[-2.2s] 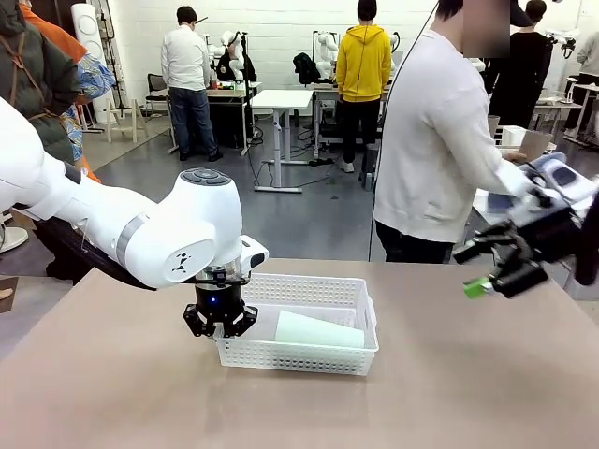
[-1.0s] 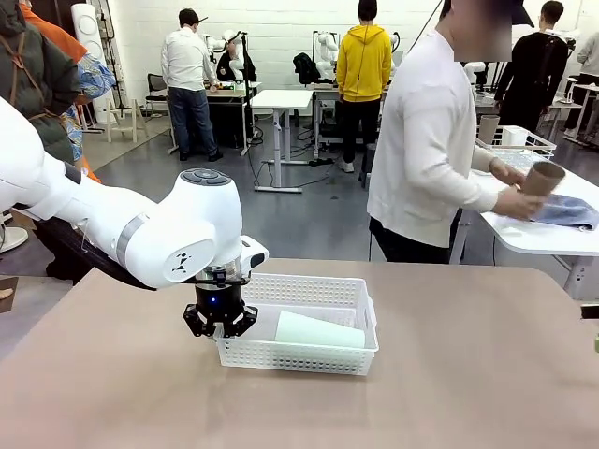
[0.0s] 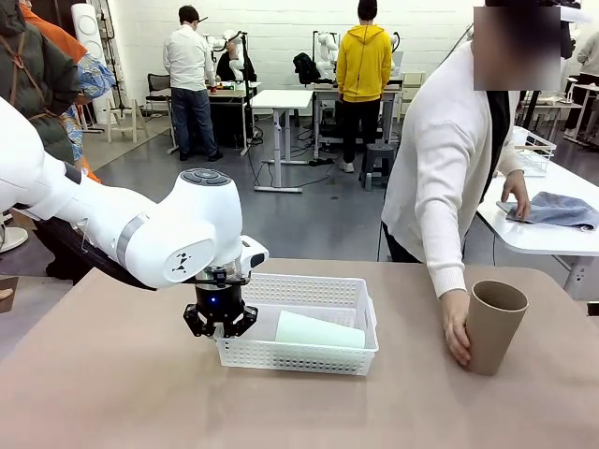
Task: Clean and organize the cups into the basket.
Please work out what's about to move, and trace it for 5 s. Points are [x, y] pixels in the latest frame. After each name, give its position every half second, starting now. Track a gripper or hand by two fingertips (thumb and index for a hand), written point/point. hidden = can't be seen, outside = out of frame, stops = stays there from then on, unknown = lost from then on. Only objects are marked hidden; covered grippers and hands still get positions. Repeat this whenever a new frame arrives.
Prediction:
brown cup: [493, 327] [493, 327] [493, 327] [493, 327] [493, 327] [493, 327] [490, 327] [487, 326] [487, 326] [483, 328] [481, 328]
brown cup: hidden [488, 132] hidden hidden [488, 132] [488, 132] hidden [494, 120] [505, 116] [516, 127] hidden
blue towel: [552, 210] [550, 210] [543, 210] [538, 209] [532, 202] [517, 167] [511, 136] [514, 139] [530, 130] [529, 144] [522, 153]
hand on the left: [475, 312]/[470, 355] [514, 248]/[518, 267] [518, 218]/[526, 228] [513, 216]/[519, 226] [518, 198]/[522, 206] [513, 153]/[517, 156] [509, 137]/[514, 138] [512, 140]/[517, 141] [520, 132]/[528, 131] [527, 134]/[537, 135] [521, 137]/[530, 138]
hand on the right: [504, 201]/[520, 217] [495, 199]/[513, 206] [488, 197]/[500, 201] [485, 196]/[490, 200] outside [508, 133]/[522, 129] outside outside [507, 111]/[520, 103] [516, 123]/[532, 121] [511, 128]/[524, 129]
robot's right gripper: [591, 311]/outside [591, 311]/outside [589, 317]/outside [550, 356]/[563, 389] [527, 342]/[537, 375] [512, 319]/[523, 352] [494, 323]/[506, 354] [489, 324]/[502, 353] [487, 328]/[503, 358] [474, 328]/[493, 359] [461, 337]/[470, 353]

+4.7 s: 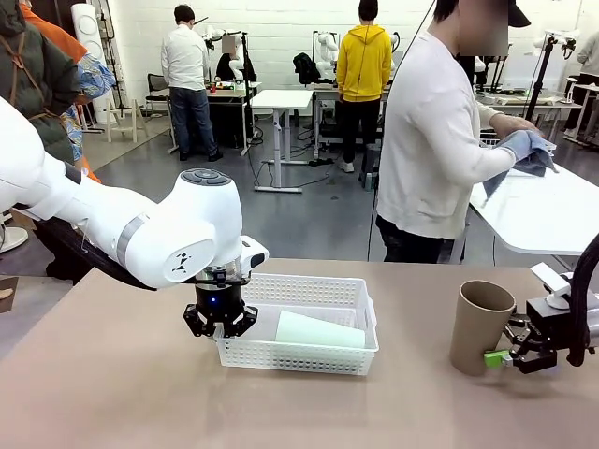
brown cup: [481, 328] [480, 328] [486, 310] [500, 282] [515, 254] [465, 245] [355, 245] [334, 261] [327, 277] [322, 293] [314, 307]
blue towel: [522, 158] [521, 150] [522, 151] [518, 152] [513, 152] [513, 162] [513, 170] [533, 160] [524, 164] [511, 164] [505, 164]
hand on the left: [529, 138]/[539, 141] [516, 136]/[524, 137] [511, 138]/[518, 141] [512, 138]/[519, 142] [514, 138]/[520, 142] [512, 141]/[521, 145] outside [532, 138]/[539, 139] outside outside outside
hand on the right: [522, 131]/[540, 133] [504, 126]/[514, 126] [502, 125]/[512, 126] [502, 128]/[512, 126] [502, 130]/[512, 126] [507, 128]/[519, 130] outside outside outside outside outside
robot's right gripper: [466, 328]/[485, 359] [461, 342]/[465, 348] [466, 317]/[476, 336] [489, 262]/[497, 281] [493, 264]/[500, 282] [446, 243]/[454, 267] [365, 254]/[366, 274] [344, 269]/[346, 288] [335, 284]/[336, 302] [330, 297]/[332, 316] [326, 289]/[330, 310]

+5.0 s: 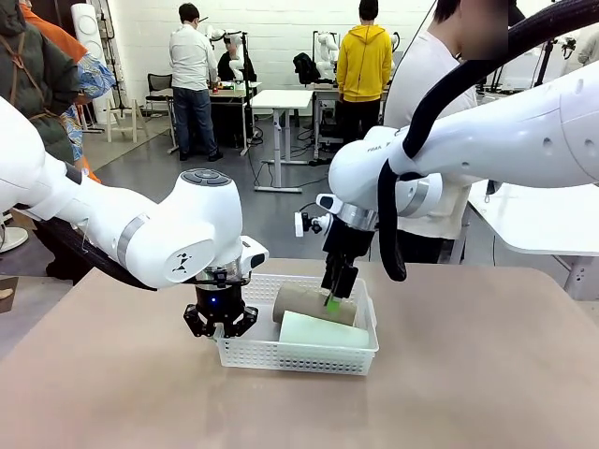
brown cup: hidden hidden [539, 141] [540, 140] [553, 139] [545, 150] [524, 204] [503, 307] [499, 331] stops
blue towel: [505, 164] [516, 161] [527, 158] [537, 164] [533, 181] [538, 205] [540, 210] [540, 210] [540, 210] [540, 210] [526, 209]
hand on the left: outside outside [537, 147]/[548, 147] [542, 154]/[552, 156] [549, 174]/[553, 181] [548, 193]/[552, 202] [521, 223]/[530, 236] [487, 299]/[484, 336] [477, 303]/[458, 338] [514, 240]/[510, 259] [517, 216]/[523, 227]
hand on the right: outside outside [528, 136]/[544, 130] [528, 136]/[544, 128] [537, 142]/[551, 123] [530, 147]/[539, 134] [534, 177]/[546, 177] [515, 206]/[535, 222] [526, 192]/[545, 205] outside [472, 190]/[476, 193]
robot's right gripper: [326, 289]/[330, 310] [350, 235]/[358, 259] [489, 238]/[506, 268] [575, 278]/[593, 306] [588, 283]/outside [586, 283]/outside [586, 283]/outside [586, 283]/outside [586, 283]/outside [567, 311]/[588, 342] [548, 330]/[573, 364]

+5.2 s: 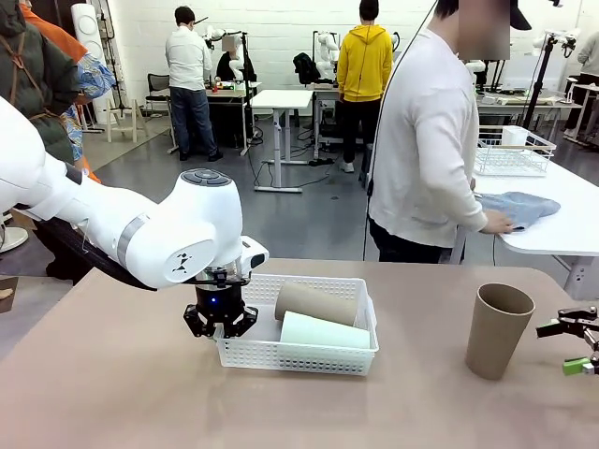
brown cup: [499, 331] [499, 331] [499, 331] [497, 331] [495, 332] [492, 332] [490, 331] [490, 329] [513, 280] [535, 235] [484, 235]
blue towel: [517, 209] [553, 178] [548, 210] [533, 205] [527, 206] [524, 206] [526, 206] [532, 209] [527, 211] [518, 207] [518, 205]
hand on the left: [506, 220]/[513, 230] [588, 152]/[589, 158] [542, 204]/[541, 217] [558, 201]/[558, 213] [575, 204]/[575, 216] [551, 199]/[554, 207] [518, 190]/[521, 197] [561, 196]/[559, 207] [572, 213]/[569, 224] outside outside
hand on the right: [472, 190]/[476, 193] [538, 131]/[546, 126] [490, 169]/[497, 169] outside outside outside outside outside outside outside outside
robot's right gripper: [540, 335]/[565, 368] [535, 338]/[560, 372] [535, 339]/[559, 373] [507, 338]/[530, 369] [491, 338]/[514, 369] [474, 336]/[498, 367] [460, 341]/[477, 363] [461, 338]/[481, 364] [492, 268]/[510, 289] [505, 240]/[522, 259] [501, 239]/[516, 259]

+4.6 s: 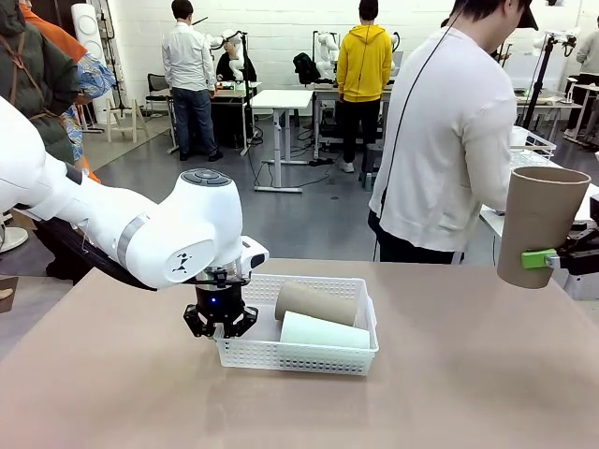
brown cup: [539, 226] [471, 237] [402, 248] [345, 259] [335, 274] [328, 287] [330, 290] [326, 295] stops
robot's right gripper: [505, 241]/[521, 260] [492, 231]/[506, 253] [387, 244]/[395, 261] [347, 279]/[355, 293] [340, 295]/[348, 307] [333, 305]/[341, 318] [337, 305]/[346, 319] [339, 299]/[348, 315] [352, 266]/[360, 286] [440, 208]/[453, 237] [541, 238]/[570, 274]

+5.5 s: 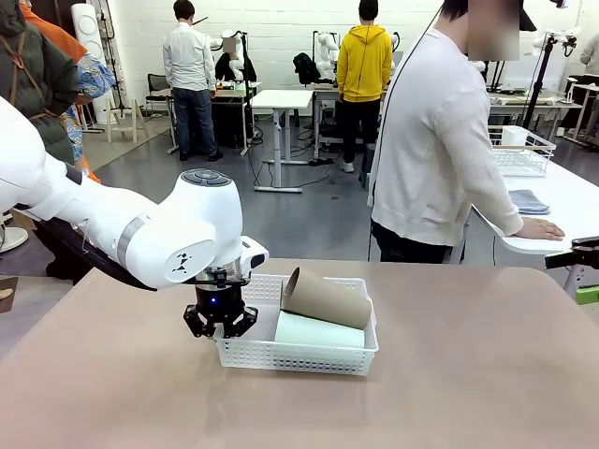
white plastic basket: [297, 325] [297, 325] [297, 325] [297, 325] [297, 325] [297, 325] [297, 325] [286, 323] [273, 322] [182, 305] [134, 300]
mint green cup: [318, 336] [318, 336] [318, 336] [318, 336] [318, 336] [318, 336] [318, 336] [307, 335] [294, 334] [203, 318] [154, 313]
brown cup: [319, 305] [319, 305] [319, 305] [319, 305] [319, 305] [319, 305] [319, 305] [310, 304] [299, 303] hidden hidden
brown cup: [326, 299] [326, 299] [326, 299] [326, 299] [326, 299] [326, 299] [326, 299] [316, 299] [304, 298] [216, 283] [168, 279]
robot's left gripper: [227, 347]/[223, 347] [227, 347]/[223, 347] [227, 347]/[223, 347] [227, 347]/[223, 347] [227, 347]/[223, 346] [227, 347]/[223, 346] [227, 347]/[223, 347] [227, 347]/[223, 347] [205, 344]/[202, 344] [109, 326]/[105, 325] [62, 320]/[58, 320]
robot's right gripper: [548, 265]/[576, 296] [549, 262]/[578, 294] [549, 262]/[578, 294] [550, 263]/[578, 294] outside outside outside stops

